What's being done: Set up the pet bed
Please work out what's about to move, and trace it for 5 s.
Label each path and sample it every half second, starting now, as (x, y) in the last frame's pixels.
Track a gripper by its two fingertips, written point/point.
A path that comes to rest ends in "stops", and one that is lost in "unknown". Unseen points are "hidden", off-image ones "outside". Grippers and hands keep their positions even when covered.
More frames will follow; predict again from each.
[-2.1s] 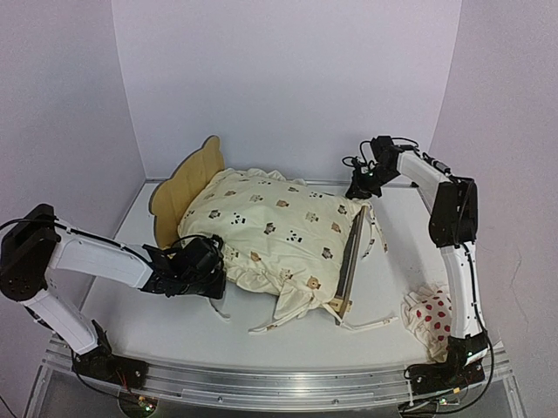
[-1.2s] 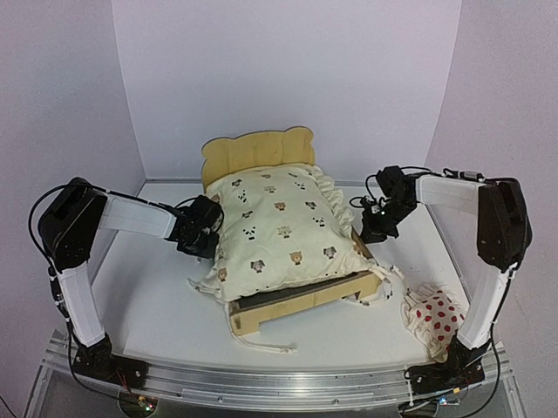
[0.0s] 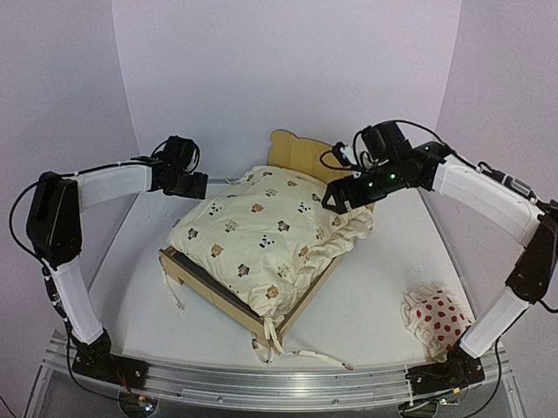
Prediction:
wooden pet bed frame: (274, 237) (274, 237) (274, 237) (271, 235) (299, 225) (323, 231) stops
cream bear-print cushion: (269, 233) (269, 233) (269, 233) (267, 232) (285, 219) (312, 226) stops
robot's left gripper: (183, 187)/(205, 189) (183, 229)/(200, 229) (193, 275)/(209, 277) (178, 278)/(193, 279) (184, 271)/(199, 272) (197, 255)/(214, 257) (213, 253)/(229, 258) (184, 232)/(203, 235) (165, 240)/(184, 241) (161, 241)/(179, 242) (161, 242)/(179, 242)
robot's right gripper: (324, 204)/(352, 195) (333, 157)/(358, 151) (340, 164)/(358, 160) (354, 174)/(358, 173) (384, 191)/(386, 191) (412, 223)/(420, 224) (410, 187)/(438, 197) (282, 194)/(311, 187) (215, 255)/(236, 241) (221, 263)/(239, 248) (233, 263)/(238, 258)

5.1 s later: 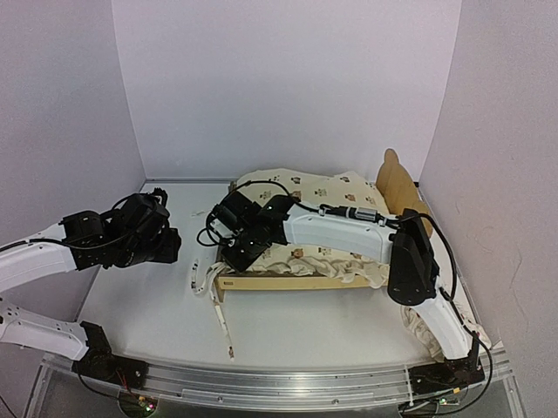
cream bear-print cushion: (315, 226) (318, 226) (327, 224) (336, 223) stops
robot's left gripper: (161, 242)/(179, 242) (170, 237)/(186, 238) (190, 237)/(208, 241) (217, 250)/(236, 259) (230, 254)/(247, 268) (241, 251)/(252, 262) (252, 252)/(252, 252) (274, 235)/(274, 235) (283, 235)/(283, 235) (282, 242)/(282, 242) (282, 235)/(282, 235)
robot's right gripper: (233, 263)/(237, 260) (241, 253)/(241, 253) (271, 217)/(271, 217) (299, 218)/(299, 218) (311, 214)/(311, 214) stops

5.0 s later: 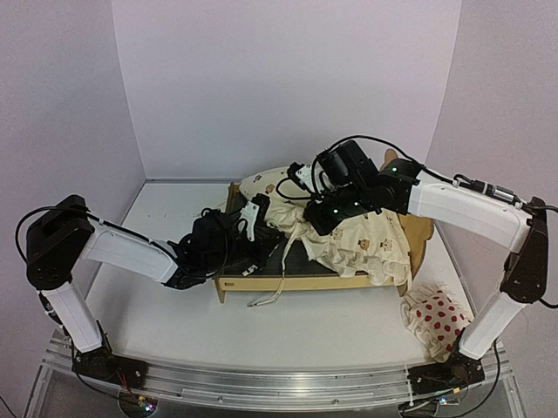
wooden pet bed frame: (324, 232) (324, 232) (324, 232) (324, 232) (324, 232) (324, 232) (324, 231) (324, 229) (319, 223) stops
cream bear-print cushion: (338, 222) (338, 222) (338, 222) (336, 223) (331, 225) (330, 226) (330, 226) (329, 225) (327, 218) stops
robot's left gripper: (282, 235)/(282, 235) (283, 231)/(283, 231) (279, 235)/(279, 235) (266, 249)/(266, 249) (255, 254)/(264, 257) (229, 263)/(247, 267) (207, 282)/(224, 284) (215, 283)/(219, 284) (204, 257)/(209, 257) (197, 267)/(210, 270) (209, 268)/(225, 273)
robot's right gripper: (308, 216)/(308, 216) (308, 216)/(308, 216) (308, 218)/(308, 218) (305, 221)/(305, 221) (297, 233)/(297, 233) (293, 234)/(293, 234) (296, 249)/(296, 249) (295, 249)/(295, 249) (286, 239)/(286, 239) (285, 235)/(285, 235) (276, 246)/(285, 242)

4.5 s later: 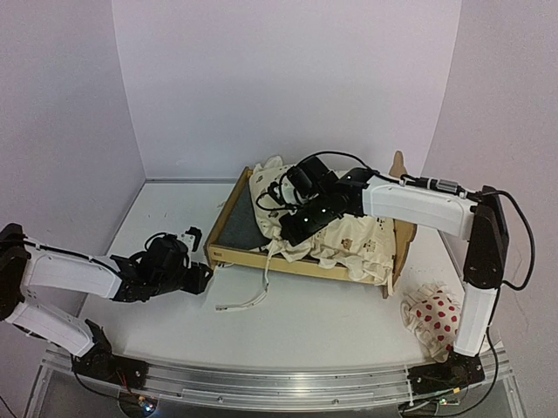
robot's left gripper: (198, 269)/(212, 272) (208, 267)/(224, 272) (195, 265)/(211, 268) (188, 267)/(205, 268) (189, 268)/(205, 269) (195, 268)/(210, 270) (212, 269)/(225, 275) (216, 268)/(228, 278) (221, 262)/(235, 275) (229, 258)/(241, 270) (236, 257)/(246, 268)
robot's right gripper: (285, 235)/(285, 235) (275, 248)/(285, 242) (240, 244)/(252, 233) (235, 257)/(244, 244) (234, 258)/(239, 250) (234, 256)/(235, 255) (235, 254)/(236, 252) (236, 249)/(237, 247) (236, 243)/(237, 241) (238, 239)/(239, 237) (240, 243)/(241, 242)

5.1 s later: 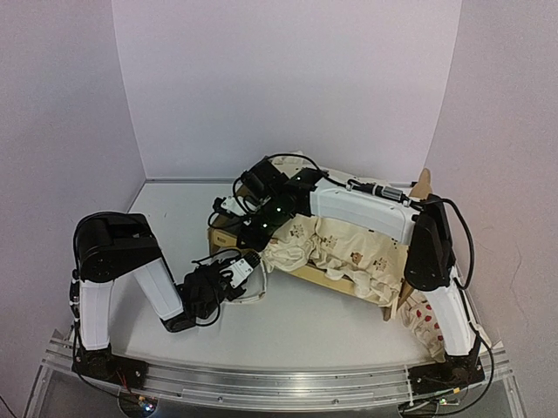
cream bear-print cushion: (333, 226) (334, 226) (335, 226) (337, 231) (337, 234) (337, 234) (337, 234) (334, 233) (323, 233) (317, 231) (317, 231)
robot's left gripper: (239, 256)/(247, 264) (243, 259)/(243, 259) (237, 265)/(237, 265) (231, 276)/(231, 276) (226, 286)/(226, 286) (218, 275)/(218, 275) (218, 278)/(218, 278) (218, 274)/(218, 274) (209, 269)/(209, 269) (198, 266)/(198, 266) (190, 268)/(190, 268)
robot's right gripper: (241, 244)/(242, 242) (242, 245)/(243, 243) (243, 242)/(244, 241) (246, 247)/(247, 246) (239, 256)/(249, 245) (260, 240)/(277, 228) (261, 261)/(271, 253) (255, 249)/(255, 249) (238, 239)/(238, 239) (223, 235)/(231, 232) (243, 244)/(262, 235)

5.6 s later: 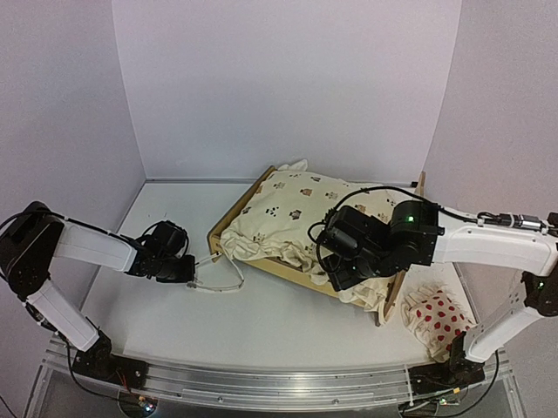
wooden pet bed frame: (320, 234) (329, 231) (338, 229) (345, 226) stops
cream bear-print cushion: (317, 231) (325, 228) (332, 225) (337, 223) stops
robot's left gripper: (190, 272)/(190, 272) (191, 273)/(191, 273) (200, 277)/(200, 277) (215, 290)/(215, 290) (219, 288)/(219, 288) (231, 289)/(231, 289) (234, 310)/(234, 310) (224, 312)/(233, 310) (192, 297)/(205, 296) (189, 307)/(202, 306) (198, 313)/(209, 314)
robot's right gripper: (330, 272)/(356, 260) (368, 289)/(394, 279) (401, 268)/(423, 262) (395, 248)/(415, 245) (350, 253)/(369, 251) (311, 267)/(328, 263) (296, 267)/(311, 263) (289, 267)/(303, 263) (286, 277)/(301, 272) (249, 300)/(264, 289) (246, 308)/(262, 298)

